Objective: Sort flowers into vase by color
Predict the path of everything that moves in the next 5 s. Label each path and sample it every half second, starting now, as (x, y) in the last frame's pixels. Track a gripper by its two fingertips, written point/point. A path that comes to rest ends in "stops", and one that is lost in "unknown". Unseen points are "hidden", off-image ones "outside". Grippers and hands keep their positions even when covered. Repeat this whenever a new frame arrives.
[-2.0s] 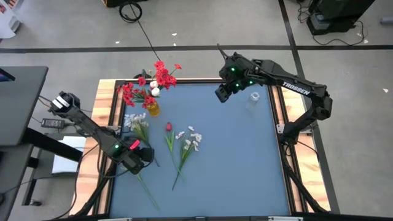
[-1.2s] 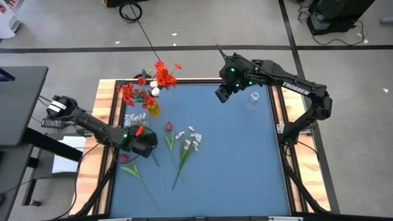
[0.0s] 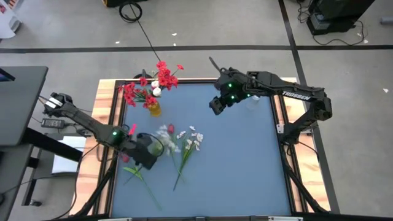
white flower sprig: (158, 147) (177, 137) (184, 104) (184, 104) (188, 103) (202, 96) (239, 78) (259, 68) (258, 71) (254, 79) (254, 84)
red tulip: (174, 150) (184, 167) (184, 172) stops
robot's left gripper: (151, 160)/(152, 160) (170, 151)/(170, 152) (182, 119)/(183, 119) (183, 118)/(183, 119) (186, 115)/(186, 116) (187, 114)/(188, 118) (184, 112)/(185, 117) (184, 110)/(185, 116) (184, 113)/(185, 118) (182, 117)/(184, 123) (176, 125)/(178, 131)
robot's right gripper: (210, 107)/(213, 104) (217, 134)/(221, 130) (198, 120)/(206, 115) (183, 112)/(186, 107) (183, 112)/(185, 109) (197, 108)/(197, 107) (244, 88)/(244, 88) (264, 70)/(264, 70) (259, 76)/(260, 75) (255, 86)/(257, 85) (258, 86)/(265, 85)

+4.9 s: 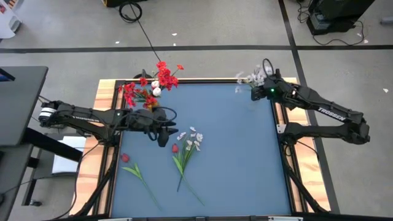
red tulip: (138, 178) (138, 178) (138, 178) (138, 178) (140, 178) (143, 176) (147, 173) (155, 164) (179, 137) (196, 115) (207, 99)
robot's left gripper: (176, 124)/(179, 131) (158, 139)/(162, 142) (136, 162)/(142, 163) (136, 180)/(142, 182) (138, 177)/(144, 179) (145, 172)/(149, 174) (146, 173)/(150, 175) (145, 171)/(145, 171) (169, 142)/(169, 142) (197, 119)/(197, 119) (204, 110)/(204, 110)
robot's right gripper: (257, 87)/(263, 86) (270, 69)/(277, 70) (269, 66)/(274, 66) (262, 70)/(266, 69) (261, 70)/(266, 69) (261, 68)/(265, 67) (258, 65)/(262, 64) (258, 67)/(262, 66) (247, 77)/(249, 75) (232, 99)/(232, 92) (213, 112)/(213, 104)

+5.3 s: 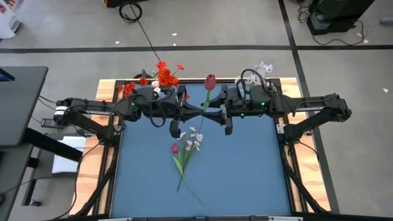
red tulip: (206, 100) (207, 99) (219, 95) (245, 89) (262, 83) (269, 76) (262, 78) (259, 81) (259, 85) stops
robot's left gripper: (204, 112)/(204, 112) (204, 114)/(204, 114) (204, 117)/(204, 117) (200, 117)/(200, 121) (200, 114)/(200, 119) (200, 112)/(201, 116) (200, 112)/(201, 117) (200, 112)/(201, 116) (198, 115)/(199, 119) (192, 124)/(193, 128) (181, 135)/(183, 139)
robot's right gripper: (202, 113)/(202, 104) (201, 110)/(201, 105) (204, 103)/(204, 102) (241, 92)/(242, 91) (262, 81)/(263, 81) (266, 72)/(267, 72) (258, 78)/(259, 77) (257, 80)/(258, 80) (253, 86)/(258, 85) (257, 84)/(263, 83) (261, 101)/(266, 101)

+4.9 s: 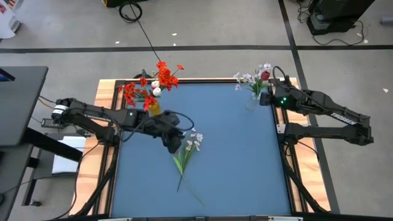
red tulip: (184, 172) (184, 172) (184, 171) (186, 169) (188, 167) (195, 156) (209, 132) (218, 117) (227, 109) (258, 88) (260, 83)
white flower sprig: (188, 152) (188, 152) (189, 152) (191, 150) (193, 148) (196, 147) stops
robot's left gripper: (183, 134)/(185, 137) (172, 152)/(175, 155) (176, 162)/(181, 163) (184, 159)/(187, 159) (186, 153)/(189, 152) (194, 150)/(194, 150) (217, 118)/(217, 119) (219, 108)/(219, 108) (216, 110)/(217, 112) (211, 107)/(212, 112) (211, 107)/(212, 112)
robot's right gripper: (262, 95)/(267, 95) (259, 112)/(265, 113) (256, 118)/(261, 118) (255, 121)/(259, 119) (256, 124)/(259, 122) (249, 123)/(251, 120) (229, 128)/(228, 123) (214, 121)/(214, 115) (218, 109)/(218, 109) (256, 76)/(257, 76) (259, 73)/(260, 73)

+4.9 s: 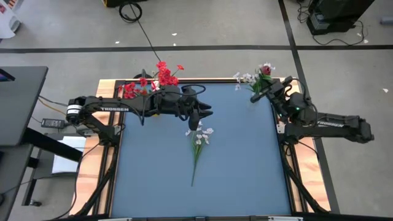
red tulip: (259, 87) (259, 87) (258, 87) (259, 87) (257, 88) (255, 90) (253, 91) stops
white flower sprig: (198, 147) (198, 147) (198, 147) (198, 147) (198, 147) (198, 147) (198, 147) (197, 147) (197, 147) (211, 136) (225, 126)
robot's left gripper: (211, 107)/(212, 112) (211, 107)/(212, 112) (210, 108)/(212, 113) (210, 108)/(212, 112) (210, 107)/(212, 112) (202, 106)/(206, 111) (198, 132)/(202, 136) (194, 154)/(200, 157) (193, 158)/(196, 159) (204, 157)/(205, 157) (220, 143)/(221, 144)
robot's right gripper: (259, 74)/(260, 73) (259, 72)/(260, 72) (253, 75)/(253, 75) (256, 80)/(256, 79) (258, 86)/(260, 86) (254, 88)/(258, 86) (252, 86)/(259, 84) (248, 96)/(252, 93) (247, 104)/(249, 102) (244, 127)/(242, 123) (245, 137)/(241, 130)

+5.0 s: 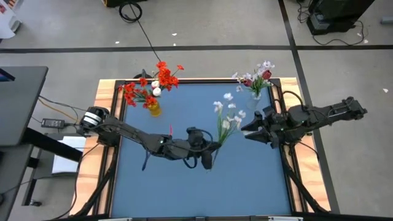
white flower sprig: (225, 126) (228, 107) (233, 115) (237, 114) (249, 101) (265, 91) (277, 84) (277, 80) (270, 79) (264, 80) (261, 82)
robot's left gripper: (220, 143)/(221, 144) (226, 128)/(226, 128) (226, 133)/(227, 133) (225, 132)/(226, 135) (215, 128)/(218, 134) (205, 122)/(208, 128) (204, 118)/(208, 123) stops
robot's right gripper: (245, 137)/(241, 130) (232, 133)/(230, 125) (223, 130)/(222, 125) (224, 124)/(224, 123) (237, 108)/(237, 108) (253, 95)/(254, 95) (272, 85)/(273, 85) (270, 80)/(270, 80) (263, 80)/(263, 79) (261, 84)/(261, 84) (259, 85)/(259, 85)

